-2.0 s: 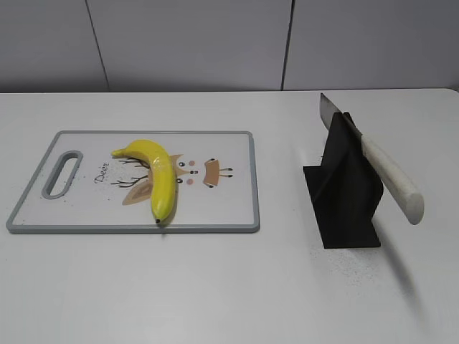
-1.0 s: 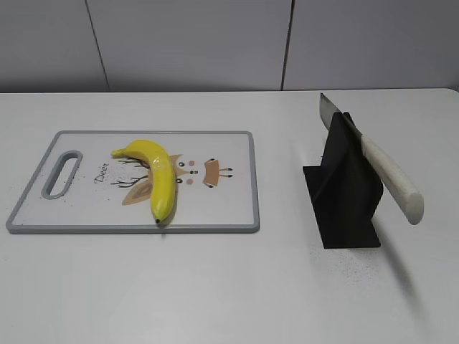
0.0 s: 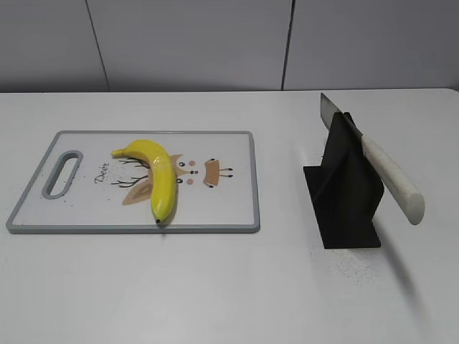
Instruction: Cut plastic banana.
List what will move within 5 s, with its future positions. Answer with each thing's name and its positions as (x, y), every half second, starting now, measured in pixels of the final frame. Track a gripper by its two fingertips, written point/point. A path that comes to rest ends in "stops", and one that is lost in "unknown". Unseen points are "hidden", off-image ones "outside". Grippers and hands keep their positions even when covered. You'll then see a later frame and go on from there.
white-handled kitchen knife: (372, 152) (372, 152) (372, 152) (373, 151) (370, 125) (366, 85) (356, 47) (319, 29) (253, 46) (177, 93) (161, 109)
robot's left gripper: outside outside outside outside outside outside outside outside outside (66, 29)/(59, 69) (97, 83)/(89, 116)
robot's right gripper: outside (457, 165)/outside (373, 200)/(421, 195) (373, 222)/(400, 220) (381, 215)/(396, 215) (384, 146)/(399, 145) (382, 83)/(394, 80) (368, 60)/(375, 52) (310, 76)/(314, 69) (247, 110)/(248, 101) (228, 122)/(228, 114)

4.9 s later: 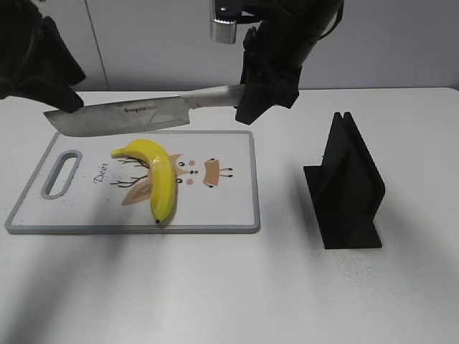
white-handled kitchen knife: (161, 110) (159, 105) (158, 99) (167, 116) (179, 142) (183, 152) (176, 128) (166, 98) (171, 86) (202, 33) hidden
robot's left gripper: (94, 74)/(86, 108) (103, 93)/(96, 124) (101, 105)/(101, 106) (120, 129)/(120, 130) (140, 170)/(140, 170) (142, 172)/(142, 172) (133, 146)/(133, 146) (125, 112)/(125, 116) (122, 40)/(128, 79) outside outside
robot's right gripper: (229, 123)/(228, 115) (225, 121)/(225, 113) (224, 115)/(224, 107) (228, 137)/(229, 130) (236, 179)/(237, 172) (236, 178)/(236, 171) (230, 152)/(230, 145) (226, 116)/(226, 108) (228, 106)/(230, 99) (252, 72)/(257, 65) (282, 17)/(293, 14)

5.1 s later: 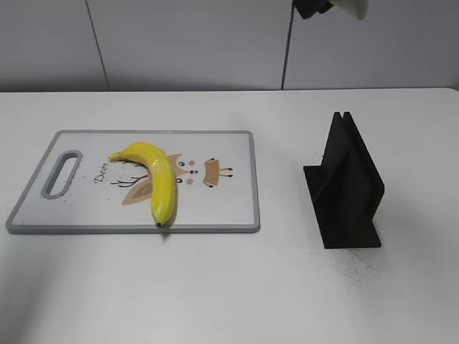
white-handled kitchen knife: hidden (340, 43) (381, 75) (409, 102) (406, 130) (402, 142) (386, 169) (373, 165) (374, 171) stops
robot's right gripper: (289, 6)/(302, 4) (353, 86)/(368, 85) (400, 133)/(417, 132) (435, 171)/(452, 171) (423, 198)/(440, 199) (418, 206)/(435, 208) (398, 232)/(414, 233) (381, 233)/(396, 234) (357, 225)/(419, 227) (444, 148)/outside outside

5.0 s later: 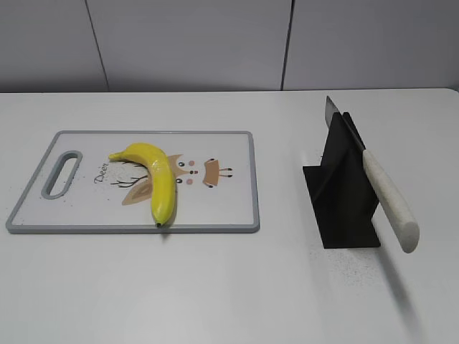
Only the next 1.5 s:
robot's right gripper: (451, 224)/outside outside stops

